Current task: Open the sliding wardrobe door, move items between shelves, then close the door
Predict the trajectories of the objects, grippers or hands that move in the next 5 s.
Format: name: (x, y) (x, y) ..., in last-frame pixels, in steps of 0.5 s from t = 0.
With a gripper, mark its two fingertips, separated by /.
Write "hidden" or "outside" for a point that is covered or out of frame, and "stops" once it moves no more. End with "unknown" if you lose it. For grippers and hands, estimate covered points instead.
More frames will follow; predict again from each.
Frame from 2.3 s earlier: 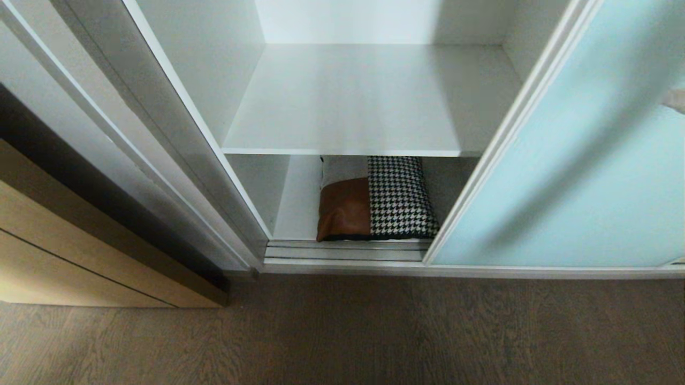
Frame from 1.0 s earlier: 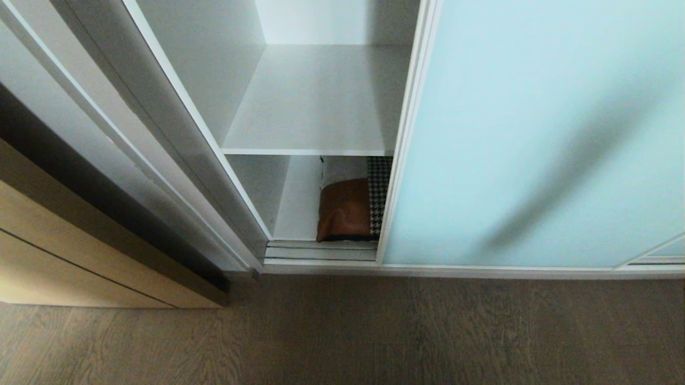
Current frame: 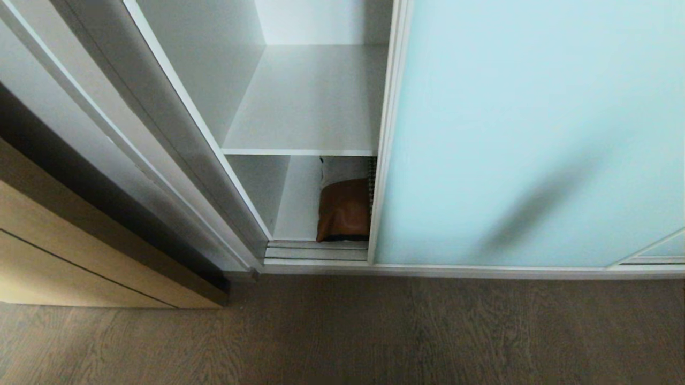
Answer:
robot's left gripper: outside outside outside outside outside outside (167, 92)/(167, 92) (293, 125)/(293, 125) (360, 131)/(361, 131) (388, 137)/(389, 137) (398, 126)/(399, 125)

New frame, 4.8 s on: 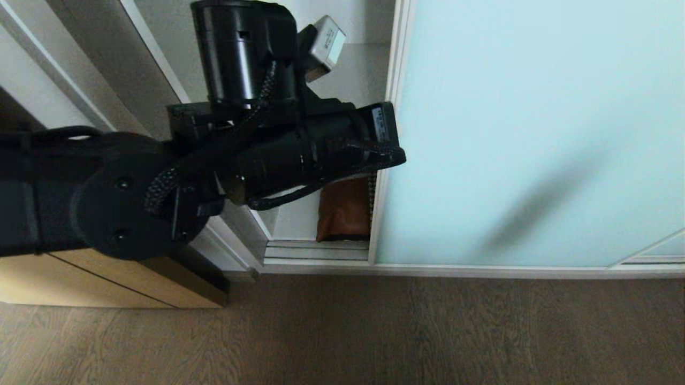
light blue sliding wardrobe door: (531, 132) (531, 132) (530, 131) (525, 131) (513, 128) (501, 126) (495, 125) (492, 124) (489, 123) (485, 123) (465, 119)
robot's left gripper: (396, 125)/(398, 124) (401, 127)/(402, 126) (398, 126)/(398, 125) (387, 125)/(388, 125) (362, 126)/(363, 126) (311, 109)/(312, 109) (317, 65)/(318, 65) (334, 95)/(335, 94) (321, 108)/(322, 107) (295, 107)/(296, 107) (257, 94)/(258, 94)

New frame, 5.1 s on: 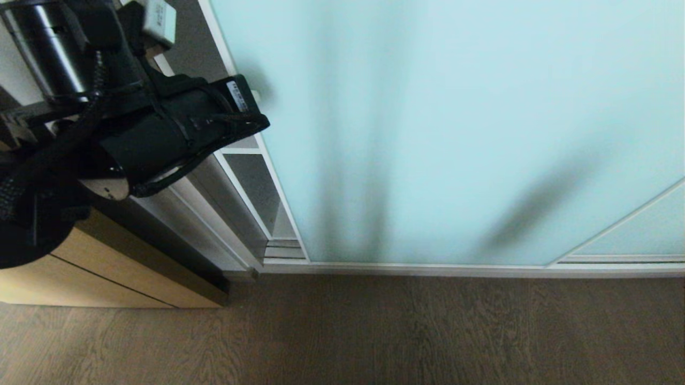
light blue sliding wardrobe door: (459, 119) (424, 112) (418, 111) (416, 111) stops
robot's left gripper: (239, 89)/(240, 88) (189, 75)/(190, 75) (190, 76)/(191, 76) (181, 87)/(182, 87) (175, 93)/(176, 93) (172, 87)/(173, 87) (143, 59)/(144, 59) (79, 83)/(80, 83) outside outside outside

